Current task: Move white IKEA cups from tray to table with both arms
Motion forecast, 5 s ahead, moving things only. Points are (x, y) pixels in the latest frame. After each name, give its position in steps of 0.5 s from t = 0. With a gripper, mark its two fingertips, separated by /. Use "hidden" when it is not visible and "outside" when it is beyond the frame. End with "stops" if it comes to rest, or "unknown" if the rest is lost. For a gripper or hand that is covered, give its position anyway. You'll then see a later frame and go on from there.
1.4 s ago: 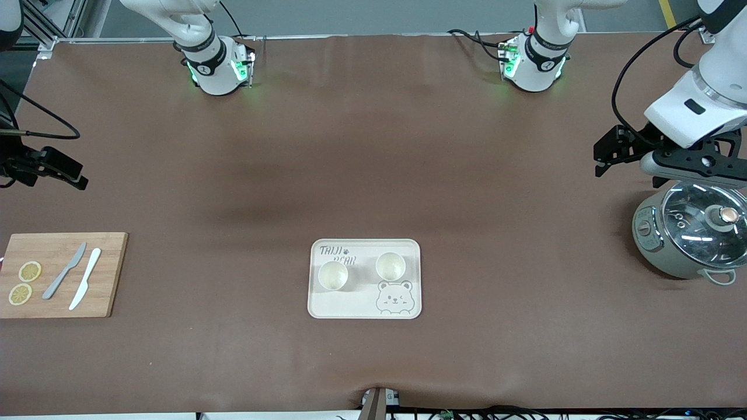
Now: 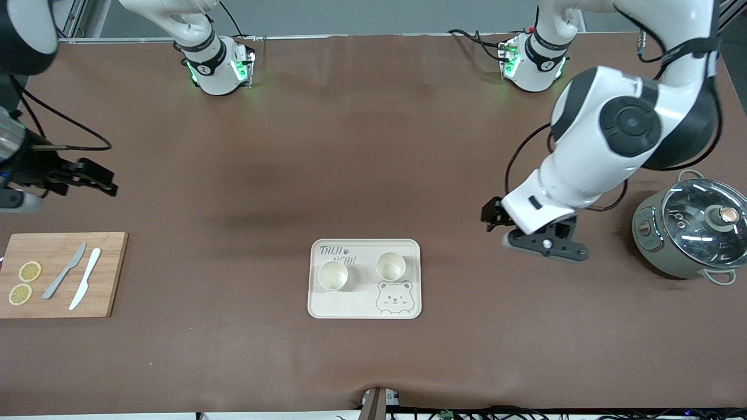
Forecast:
white cup: (334, 276) (334, 276) (334, 276) (334, 276) (334, 276) (334, 276) (334, 276) (334, 276) (331, 278) (285, 298) (230, 311)
white cup: (391, 266) (391, 266) (391, 266) (391, 266) (391, 266) (391, 266) (391, 266) (391, 266) (393, 266) (445, 253) (517, 211)
robot's left gripper: (491, 227)/(534, 237) (433, 251)/(470, 259) (415, 263)/(449, 269) (409, 268)/(443, 273) (393, 269)/(426, 272) (390, 271)/(423, 274) (386, 270)/(418, 274) (397, 273)/(406, 274) (404, 274)/(406, 274) (446, 263)/(448, 263) (544, 214)/(545, 214)
robot's right gripper: (67, 191)/(113, 191) (133, 220)/(172, 223) (198, 252)/(231, 260) (249, 275)/(279, 286) (282, 273)/(312, 283) (297, 268)/(327, 277) (304, 265)/(333, 272) (317, 270)/(324, 271) (317, 276)/(318, 277) (273, 299)/(274, 299) (212, 315)/(213, 315)

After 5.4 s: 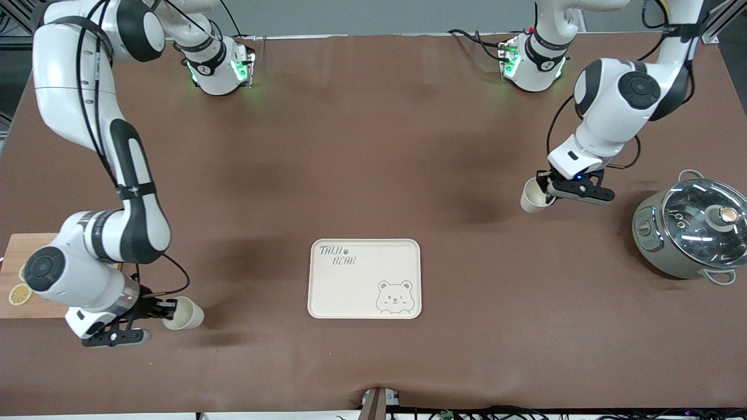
white cup: (183, 313) (158, 308) (161, 305) stops
white cup: (537, 196) (531, 208) (531, 211) (531, 213) (531, 213) (531, 213) (531, 213) (531, 213) (531, 213) hidden hidden
robot's left gripper: (548, 202)/(549, 202) (540, 213)/(541, 213) (538, 218)/(539, 218) (537, 219)/(540, 220) (524, 219)/(549, 224) (528, 222)/(559, 228) (535, 214)/(568, 221) (552, 210)/(590, 214) (523, 223)/(565, 231) (480, 229)/(523, 232) (476, 240)/(519, 243)
robot's right gripper: (170, 316)/(171, 316) (144, 311)/(145, 311) (149, 307)/(150, 307) (138, 309)/(160, 306) (118, 313)/(153, 308) (78, 292)/(117, 288) (40, 255)/(84, 250) (15, 216)/(61, 212) (26, 192)/(71, 189) (15, 193)/(63, 189) (13, 192)/(61, 189)

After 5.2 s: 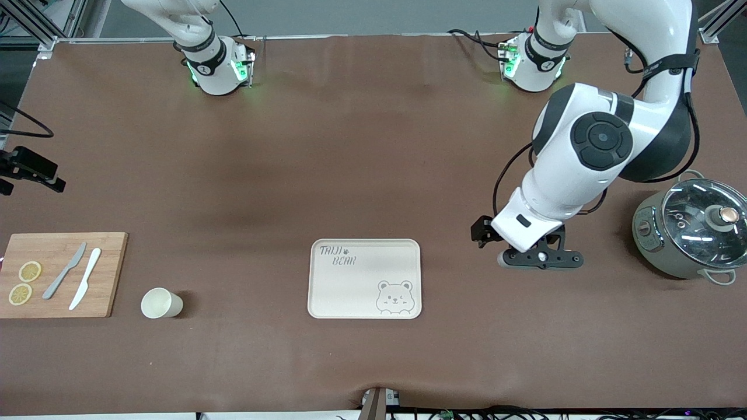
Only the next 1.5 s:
robot's left gripper: (480, 244)/(523, 245) (519, 243)/(564, 248) (612, 186)/(666, 194) (628, 163)/(683, 169)

